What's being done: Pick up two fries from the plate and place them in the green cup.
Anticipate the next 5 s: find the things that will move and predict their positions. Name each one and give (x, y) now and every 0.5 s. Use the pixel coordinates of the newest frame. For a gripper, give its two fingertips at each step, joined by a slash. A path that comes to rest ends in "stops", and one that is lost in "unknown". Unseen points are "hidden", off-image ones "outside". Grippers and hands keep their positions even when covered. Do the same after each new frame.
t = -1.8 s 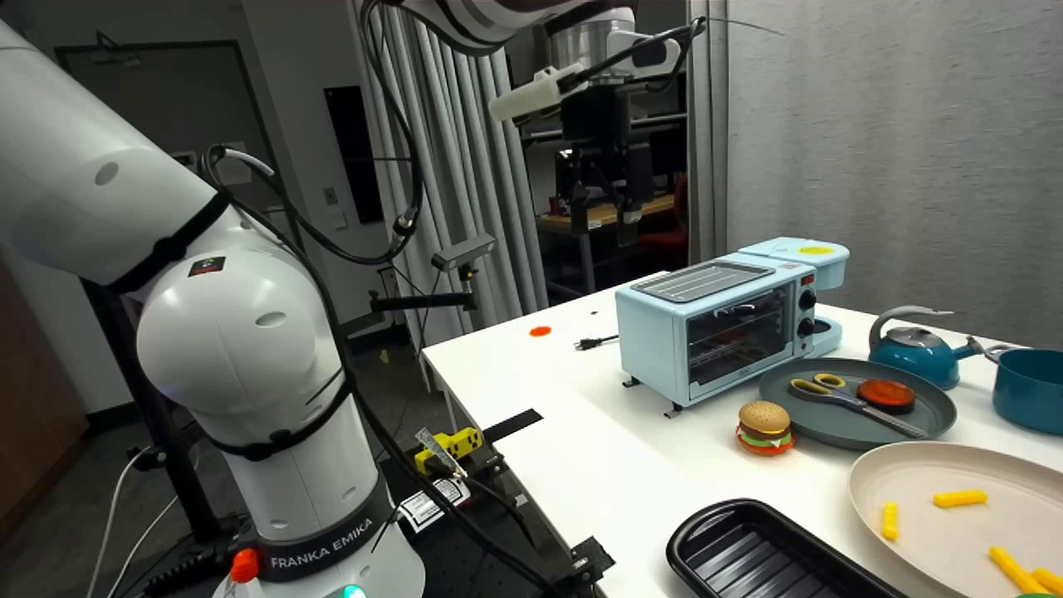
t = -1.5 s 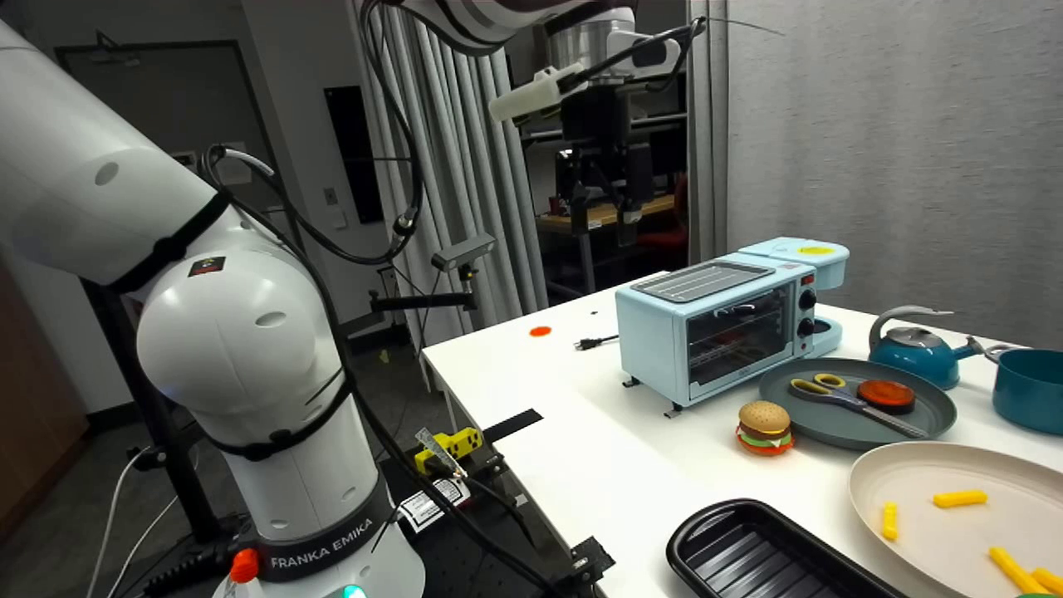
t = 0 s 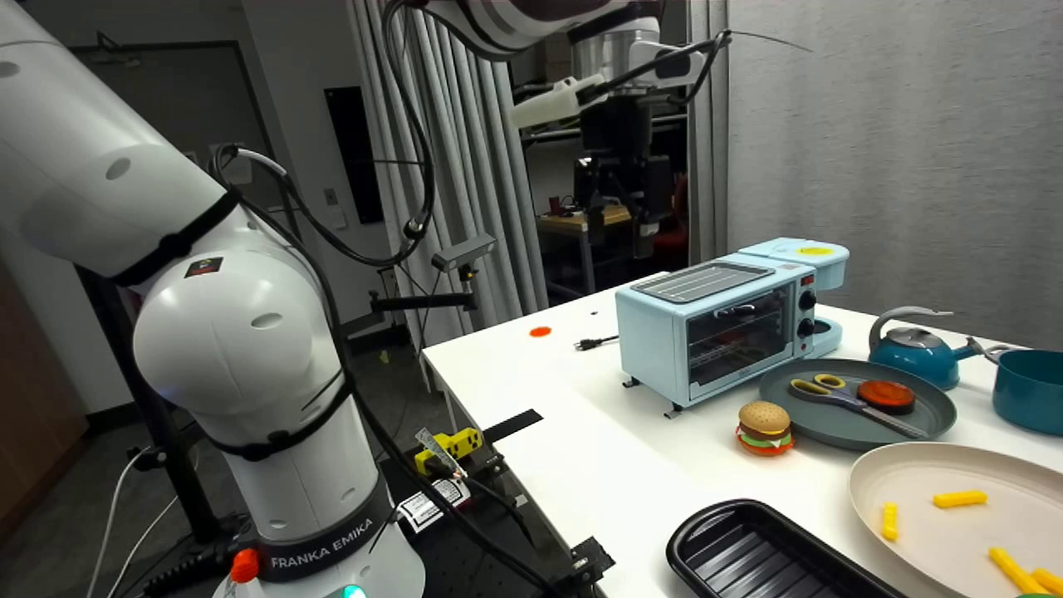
gripper: (644, 254)/(600, 243) (726, 268)/(679, 252) (804, 286)/(752, 266) (815, 287)/(763, 267) (828, 302)/(776, 281) (896, 360)/(843, 329) (958, 408)/(901, 371) (984, 441)/(926, 402) (983, 473)/(926, 433) (978, 498)/(922, 455) (993, 512)/(936, 467)

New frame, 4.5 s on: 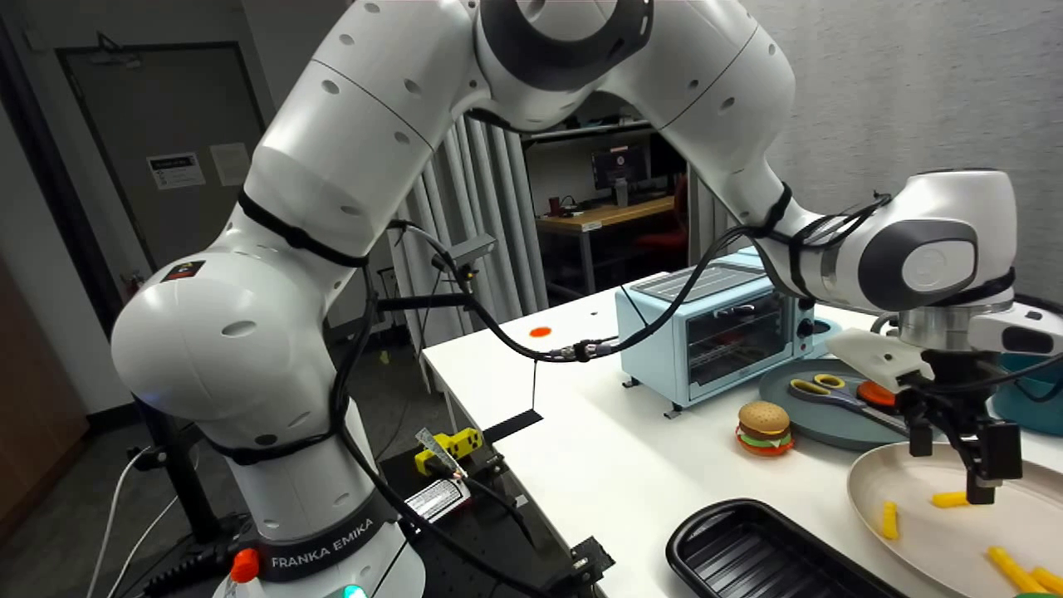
yellow toy fry: (958, 498) (958, 498) (963, 501) (970, 500) (1005, 465) (1039, 446) (1054, 484) hidden hidden hidden hidden
gripper: (978, 500)/(922, 457) (994, 513)/(936, 468) (989, 526)/(938, 485) (982, 509)/(962, 493) (1019, 472)/(1010, 466) (1060, 441)/(1048, 435) outside outside outside outside outside/(1058, 559)

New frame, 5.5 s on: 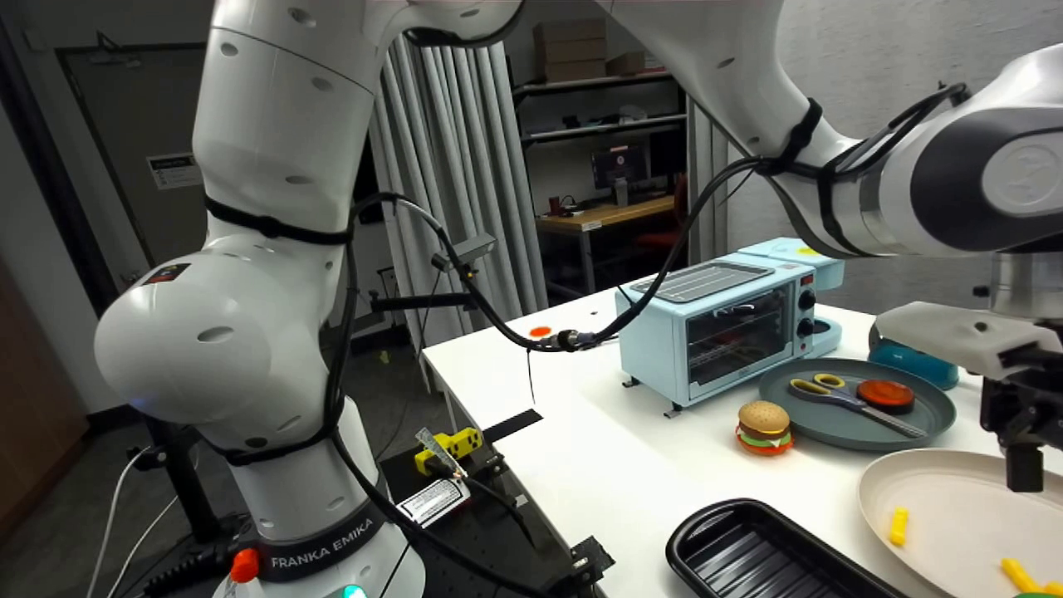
yellow toy fry: (899, 527) (899, 527) (899, 527) (899, 527) (899, 527) (899, 527) (899, 527) (899, 527) (899, 527) (912, 533) (938, 547)
gripper: outside/(1030, 496) (1024, 482)/(935, 434) (956, 500)/(870, 449) (987, 527)/(889, 472) (987, 554)/(885, 501) (985, 554)/(884, 505) (982, 561)/(882, 513) (989, 576)/(887, 526) (993, 559)/(893, 514) (990, 566)/(894, 522) (973, 564)/(925, 542)

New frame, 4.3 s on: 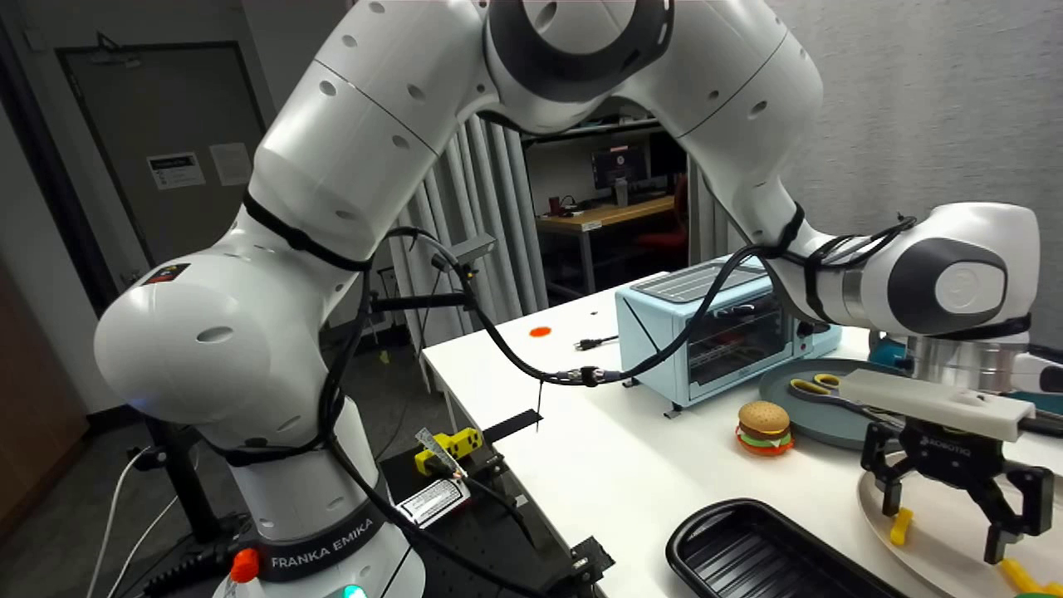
yellow toy fry: (900, 527) (926, 541) (952, 555) (979, 533) (1018, 509) (1055, 521) (1054, 569) (1046, 586) hidden hidden hidden
gripper: (990, 558)/(894, 516) (976, 566)/(905, 532) (967, 560)/(948, 551) (981, 548)/(962, 539) (1040, 510)/(1019, 502) outside outside/(1061, 565) outside outside outside/(1032, 572) outside/(1023, 448)

